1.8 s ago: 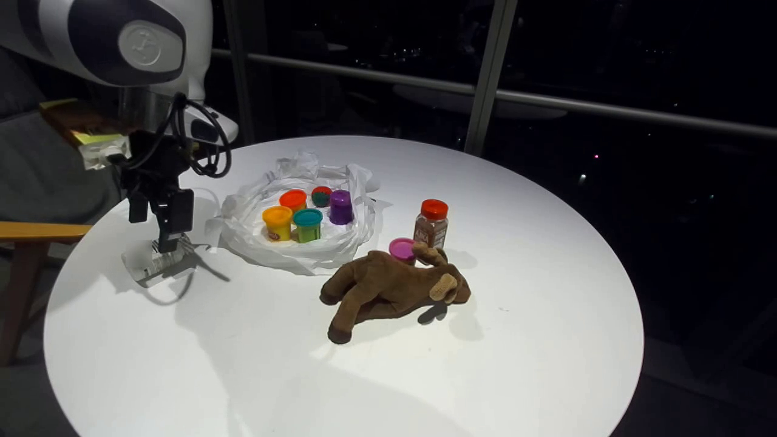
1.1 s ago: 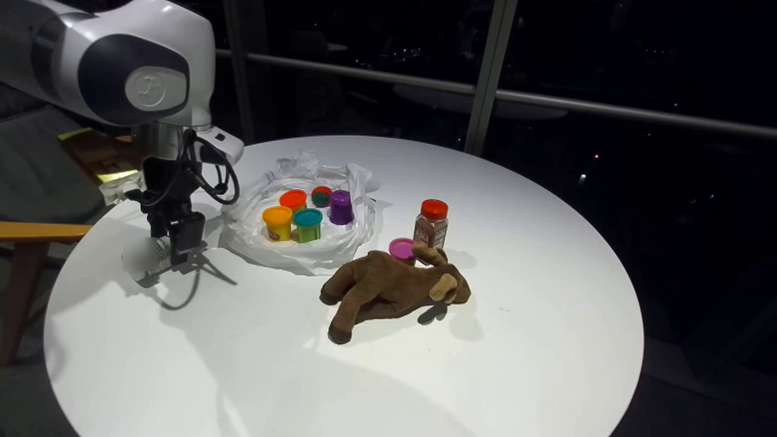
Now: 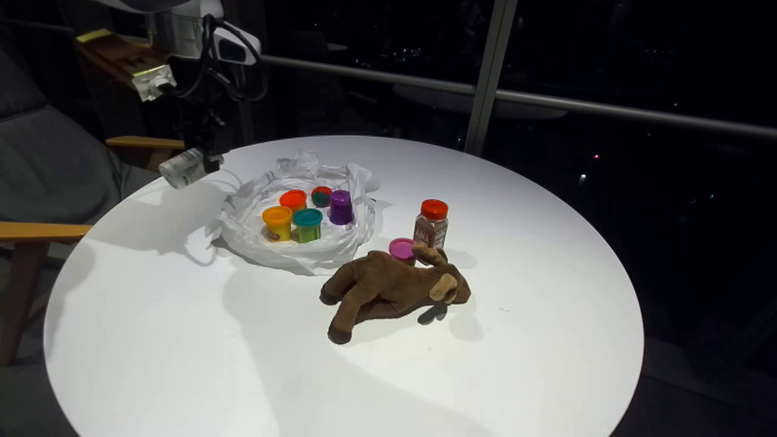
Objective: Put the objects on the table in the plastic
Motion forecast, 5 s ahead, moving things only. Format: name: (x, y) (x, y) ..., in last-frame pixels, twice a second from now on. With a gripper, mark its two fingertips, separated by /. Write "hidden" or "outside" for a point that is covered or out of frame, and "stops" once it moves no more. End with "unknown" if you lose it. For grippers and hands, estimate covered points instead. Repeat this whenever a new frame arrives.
clear bottle with label: (189, 166) (237, 166) (260, 178) (273, 192) (277, 197) stops
gripper: (212, 170)/(195, 158) (257, 170)/(241, 158) (277, 179)/(262, 168) (290, 189)/(275, 179) (294, 169)/(266, 149) (305, 106)/(277, 83) (367, 139)/(339, 116) (411, 185)/(384, 160) (422, 204)/(396, 177) (423, 206)/(397, 181) (452, 233)/(425, 205)

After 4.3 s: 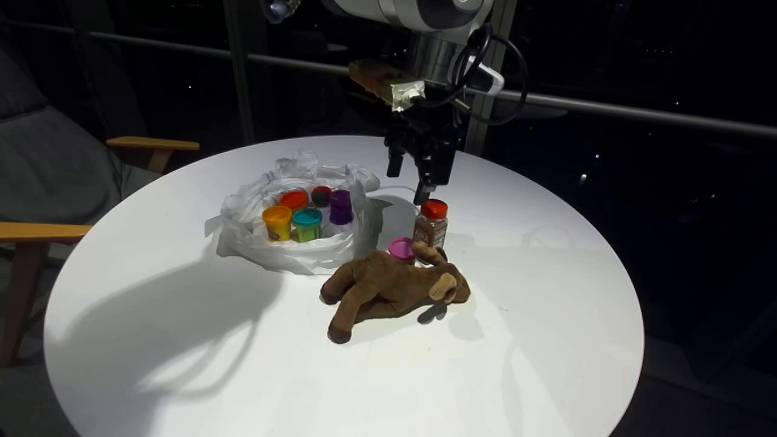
spice jar with red lid: (430, 229) (430, 229) (430, 229) (422, 221) (398, 194) (374, 168) (354, 162) (338, 175) (331, 184) (335, 192) (331, 209)
gripper: (421, 205)/(395, 180) (444, 224)/(417, 197) (449, 237)/(424, 208) (440, 229)/(422, 208) (440, 223)/(427, 208) (410, 163)/(396, 151) (337, 147)/(323, 136) (329, 171)/(315, 159) (337, 174)/(321, 163) (347, 180)/(330, 167) (340, 201)/(323, 188)

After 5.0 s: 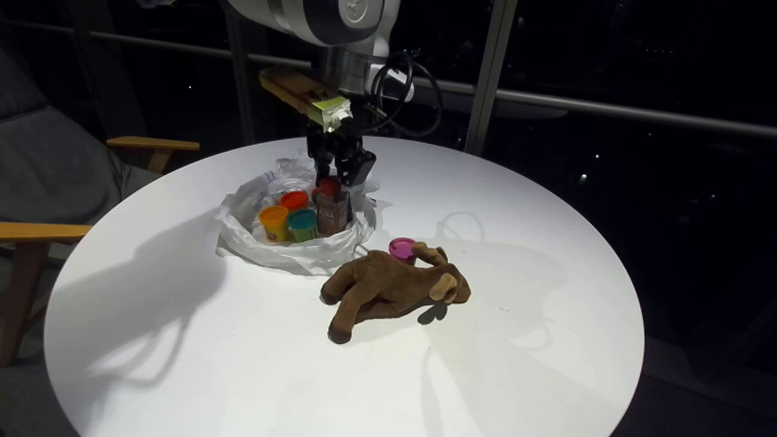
play-dough tub with pink lid: (403, 255) (403, 255) (403, 255) (403, 255) (403, 255) (403, 255) (403, 254) (399, 241) (355, 183) (309, 149) (312, 165)
gripper: (340, 201)/(323, 188) (347, 201)/(322, 184) (370, 163)/(340, 142) (388, 214)/(365, 186) (396, 255)/(378, 224) (402, 265)/(388, 233) (408, 269)/(397, 241) (409, 258)/(401, 240) (360, 185)/(352, 171) (312, 146)/(300, 136) (323, 168)/(310, 158)

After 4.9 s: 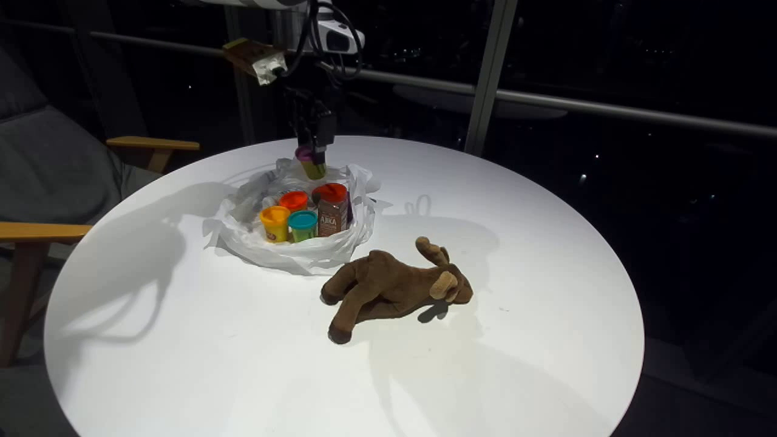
play-dough tub with pink lid: (311, 163) (321, 181) (320, 191) (316, 204) (314, 210) stops
brown plush moose: (391, 289) (391, 289) (391, 289) (391, 289) (391, 289) (391, 289) (391, 289) (391, 289) (391, 289) (404, 267) (365, 206)
gripper: (320, 164)/(307, 154) (336, 191)/(322, 181) (334, 193)/(319, 184) (328, 198)/(309, 188) (338, 175)/(309, 161) (347, 122)/(319, 107) (375, 184)/(351, 160) (398, 258)/(377, 223) (394, 298)/(376, 258) (405, 284)/(396, 263) (402, 183)/(400, 179)

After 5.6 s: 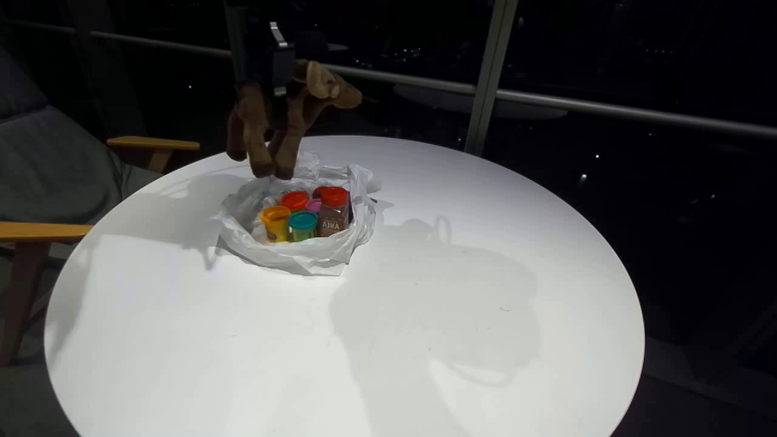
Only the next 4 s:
brown plush moose: (284, 114) (279, 129) (275, 136) (280, 156) (279, 182) (267, 198) stops
gripper: (284, 111)/(282, 110) (278, 129)/(275, 126) (270, 133)/(267, 129) (280, 154)/(277, 150) (282, 176)/(279, 172) (274, 201)/(267, 191) (276, 180)/(251, 149) (332, 139)/(303, 110) (288, 155)/(264, 130)

